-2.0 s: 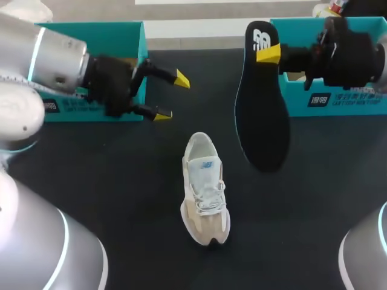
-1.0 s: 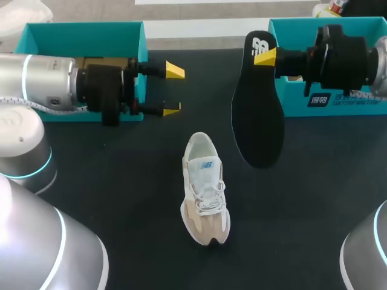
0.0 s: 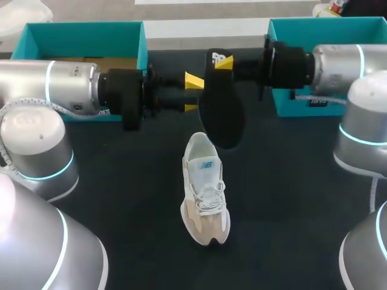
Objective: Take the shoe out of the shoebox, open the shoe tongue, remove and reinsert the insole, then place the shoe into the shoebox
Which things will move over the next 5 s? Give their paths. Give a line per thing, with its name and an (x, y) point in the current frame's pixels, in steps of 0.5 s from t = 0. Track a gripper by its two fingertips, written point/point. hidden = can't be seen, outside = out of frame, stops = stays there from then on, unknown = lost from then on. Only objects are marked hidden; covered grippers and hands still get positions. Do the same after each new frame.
black and blue insole: (221, 103) (210, 98) (204, 95) (183, 93) (176, 92) (173, 88) (173, 77) (174, 69) (177, 67) (180, 73) (183, 82)
robot's left gripper: (202, 87)/(201, 103) (212, 93)/(212, 99) (207, 94)/(207, 96) (185, 90)/(185, 92) (175, 91)/(175, 93) (175, 82)/(174, 84) (176, 77)/(176, 80) (176, 71)/(176, 74) (179, 70)/(179, 72) (183, 69)/(183, 70) (186, 74)/(186, 74)
robot's right gripper: (216, 70)/(216, 71) (204, 69)/(204, 70) (205, 61)/(206, 75) (225, 59)/(226, 86) (248, 68)/(246, 95) stops

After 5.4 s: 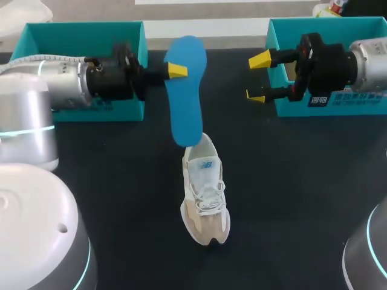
black and blue insole: (186, 88) (190, 98) (197, 99) stops
robot's left gripper: (187, 75)/(186, 74) (190, 84)/(190, 82) (197, 86)/(197, 84) stops
robot's right gripper: (249, 69)/(247, 95) (229, 69)/(237, 95) (209, 61)/(233, 86) (208, 64)/(238, 83) (190, 57)/(228, 65) (180, 61)/(223, 60) (167, 69)/(210, 65) (170, 72)/(213, 67) (174, 72)/(217, 66) (185, 66)/(228, 65) (208, 65)/(248, 70)

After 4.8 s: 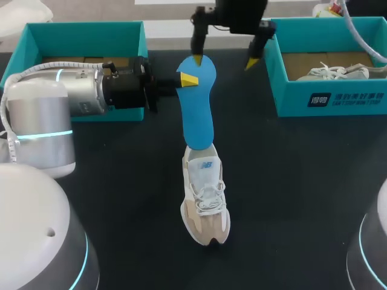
black and blue insole: (197, 100) (197, 100) (197, 100) (197, 100) (197, 100) (197, 100) (198, 101) (194, 83) (189, 68) (185, 58) (185, 58)
robot's left gripper: (198, 85)/(197, 84) (198, 85)/(197, 84) (198, 85)/(197, 84) (198, 85)/(197, 84) (198, 85)/(197, 84) (198, 85)/(197, 84) (197, 85)/(197, 84) (195, 73)/(195, 72) (191, 65)/(191, 65) (187, 63)/(187, 64) (186, 64)/(186, 66)
robot's right gripper: (200, 66)/(242, 69) (213, 64)/(250, 75) (216, 59)/(246, 75) (227, 69)/(246, 87) (234, 68)/(240, 92) (240, 76)/(242, 100) (244, 77)/(246, 101) stops

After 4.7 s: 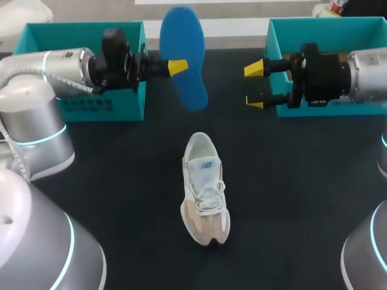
black and blue insole: (184, 56) (185, 60) (185, 69) (188, 79) (190, 81) (201, 81) (214, 80) (221, 81) (223, 79) (225, 72) (223, 62)
robot's left gripper: (187, 63)/(187, 65) (188, 67)/(188, 69) (188, 72)/(188, 75) (190, 79)/(190, 82) (192, 81)/(192, 82) (202, 82)/(202, 84) (217, 81)/(216, 82) (223, 82)/(223, 84) (221, 81)/(221, 84) (198, 66)/(197, 94) (171, 81)/(167, 117)
robot's right gripper: (244, 77)/(246, 101) (244, 77)/(246, 101) (244, 77)/(246, 101) (244, 77)/(246, 101) (244, 77)/(246, 101) (227, 81)/(229, 105) (219, 87)/(220, 100) (218, 90)/(218, 96) (218, 92)/(218, 93) (222, 86)/(222, 87) (217, 85)/(217, 85)

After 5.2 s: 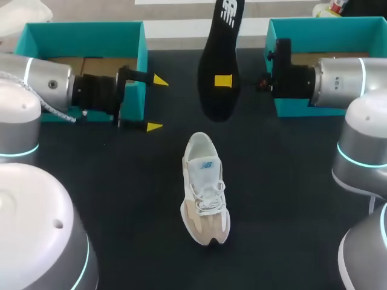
black and blue insole: (221, 58) (221, 61) (214, 73) (207, 86) (203, 93) (202, 100) (201, 109) (202, 120) (201, 130) (201, 138) (200, 141)
robot's left gripper: (167, 89)/(162, 125) (168, 88)/(163, 123) (164, 102)/(158, 135) (165, 123)/(160, 154) (172, 139)/(165, 168) (175, 144)/(168, 173) (180, 142)/(173, 170) stops
robot's right gripper: (215, 83)/(215, 83) (215, 85)/(215, 85) (210, 100)/(210, 99) (202, 112)/(202, 111) (198, 118)/(198, 118) (198, 123)/(198, 123) (197, 133)/(197, 133) (200, 144)/(200, 143) (197, 157)/(197, 157) (198, 163)/(198, 163) (199, 153)/(199, 150)

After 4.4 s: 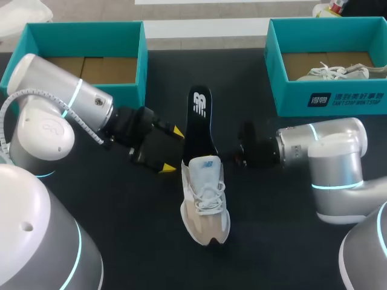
black and blue insole: (201, 138) (200, 140) (200, 143) (201, 150) (201, 157) (202, 165) (204, 169) (204, 171) (204, 182) (206, 181) (206, 189)
robot's right gripper: (198, 165)/(198, 164) (198, 156)/(199, 152) (199, 151)/(199, 151) (196, 167)/(196, 167) (198, 158)/(199, 156) (199, 165)/(200, 164) (199, 169)/(200, 168) (203, 157)/(204, 157) (203, 174)/(203, 174) (204, 161)/(205, 160) (204, 167)/(204, 167)

